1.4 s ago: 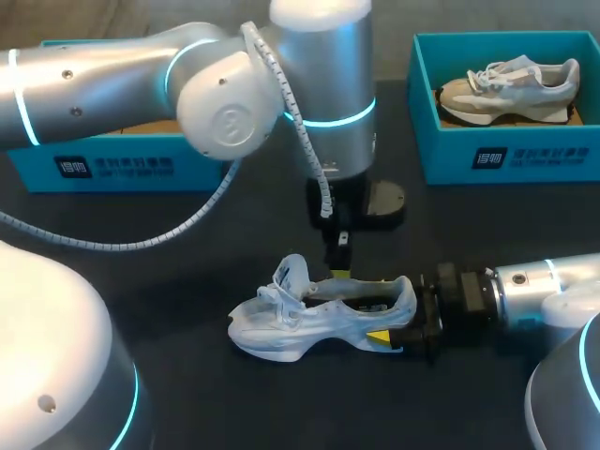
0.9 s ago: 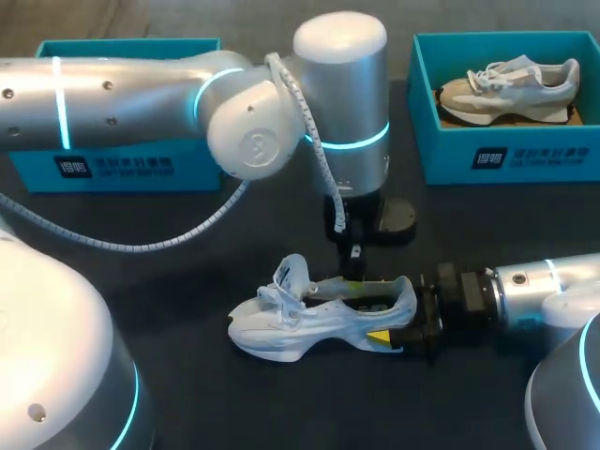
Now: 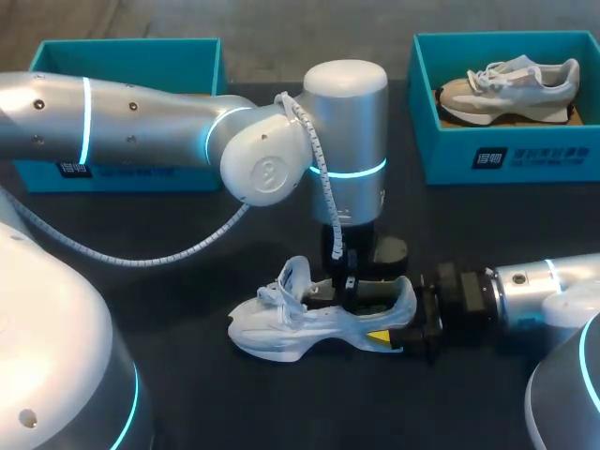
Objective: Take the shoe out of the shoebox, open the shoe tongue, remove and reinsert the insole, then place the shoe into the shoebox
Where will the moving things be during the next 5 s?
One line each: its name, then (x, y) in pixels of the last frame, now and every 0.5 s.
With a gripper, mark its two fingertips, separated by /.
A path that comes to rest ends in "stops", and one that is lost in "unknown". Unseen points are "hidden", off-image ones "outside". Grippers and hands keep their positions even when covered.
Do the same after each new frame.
robot's left gripper: (349, 323)/(348, 323) (341, 331)/(341, 332) (340, 326)/(337, 338) (337, 319)/(336, 334) (332, 309)/(331, 320) (339, 307)/(339, 311) (330, 299)/(329, 302) (331, 298)/(330, 304) (340, 283)/(336, 300) (349, 274)/(344, 298) (360, 276)/(358, 299)

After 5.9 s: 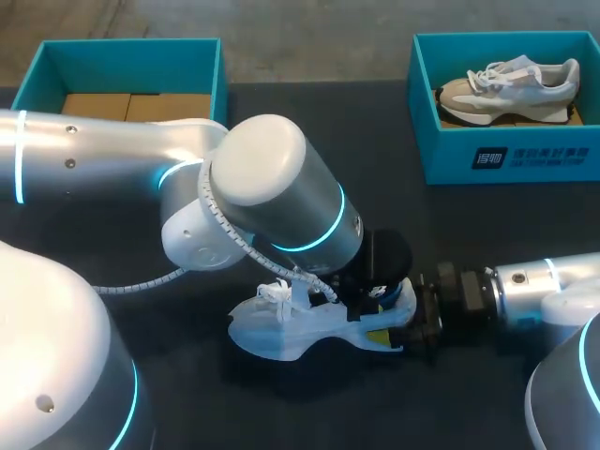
blue insole: (332, 307) (332, 307) (332, 306) (336, 304) (338, 305) (339, 306) (339, 306) (339, 306) (339, 306) (345, 298) (353, 284)
robot's left gripper: (376, 286)/(376, 308) (377, 296)/(377, 297) (366, 289)/(366, 290) (374, 283)/(374, 284) (391, 277)/(387, 293) (380, 281)/(376, 305) (377, 291)/(376, 317) (375, 291)/(376, 318) (374, 285)/(376, 307) (377, 289)/(377, 292) (382, 269)/(383, 272)

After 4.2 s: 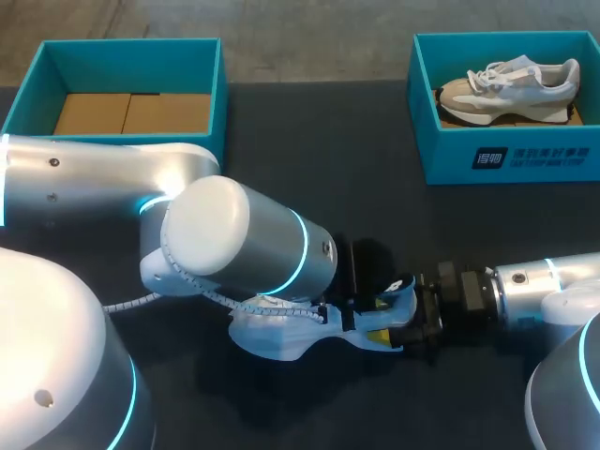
blue insole: (339, 306) (348, 292) (357, 279) (367, 262) (381, 234) (382, 223) (385, 211) (369, 204) (363, 190) (351, 186) (339, 183)
robot's left gripper: (374, 284)/(376, 300) (381, 284)/(382, 288) (385, 263)/(385, 266) (402, 239)/(402, 241) (417, 208)/(416, 210) (415, 199)/(414, 201) (420, 179)/(419, 181) (391, 159)/(391, 161) (385, 147)/(384, 149) (367, 129)/(367, 130) (355, 128)/(355, 129)

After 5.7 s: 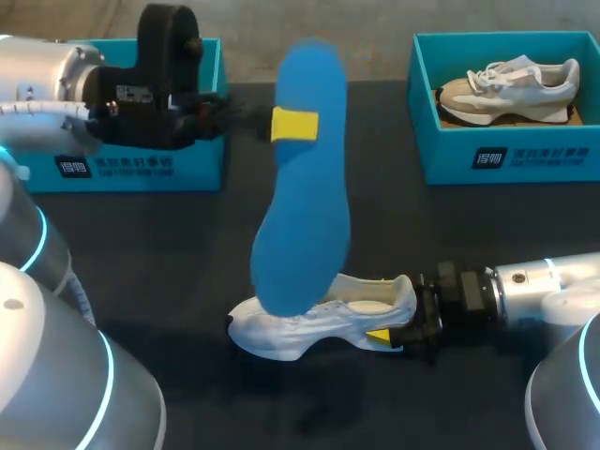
robot's left gripper: (317, 127)/(316, 127) (301, 135)/(300, 136) stops
robot's right gripper: (367, 334)/(365, 299) (367, 334)/(365, 299) (367, 334)/(366, 298) (382, 337)/(382, 295) (403, 327)/(401, 283) (415, 317)/(416, 271) (407, 323)/(409, 273) (396, 322)/(395, 272) (390, 311)/(387, 264) (387, 311)/(386, 265) (382, 306)/(381, 260)

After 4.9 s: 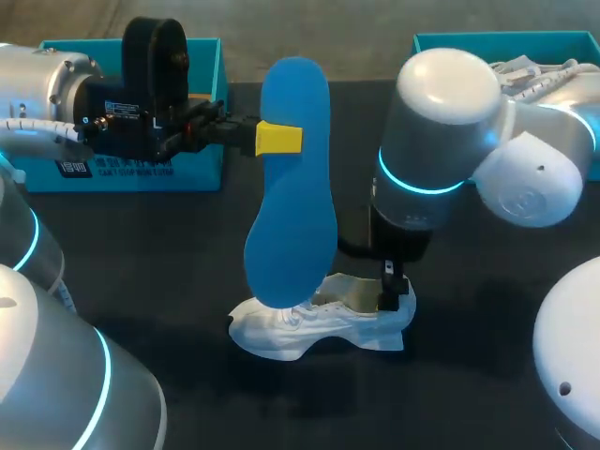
white sneaker: (321, 317) (321, 317) (321, 317) (321, 317) (324, 312) (330, 300) (336, 287) (340, 283) (345, 283) (352, 290) (351, 298)
robot's right gripper: (384, 309)/(383, 263) (370, 296)/(366, 250) (353, 294)/(349, 250) (354, 300)/(352, 269) (357, 287)/(357, 285) (363, 278)/(363, 276) (360, 279)/(361, 278) (366, 286)/(367, 285) (368, 286)/(370, 286) (372, 306)/(374, 306) (369, 317)/(372, 317)

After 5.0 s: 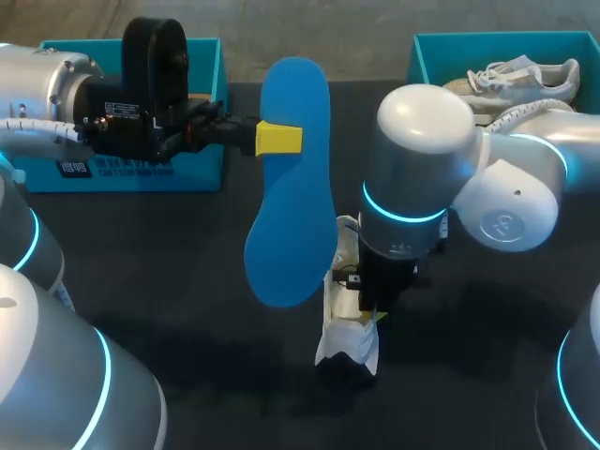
blue insole: (292, 189) (292, 189) (292, 189) (292, 189) (292, 189) (292, 189) (292, 189) (292, 189) (285, 181) (267, 158) (262, 149)
robot's left gripper: (303, 137)/(301, 138) (303, 137)/(301, 138) (303, 137)/(301, 138) (303, 137)/(301, 138) (303, 137)/(301, 138) (303, 137)/(301, 138) (303, 137)/(301, 138) (303, 137)/(301, 138) (301, 131)/(300, 133) (278, 134)/(278, 138) (281, 132)/(281, 136)
robot's right gripper: (369, 317)/(372, 317) (368, 321)/(370, 321) (368, 312)/(377, 312) (351, 291)/(396, 296) (370, 258)/(416, 267) (386, 243)/(421, 260) (407, 193)/(426, 221) (415, 174)/(425, 210) (417, 170)/(421, 209) stops

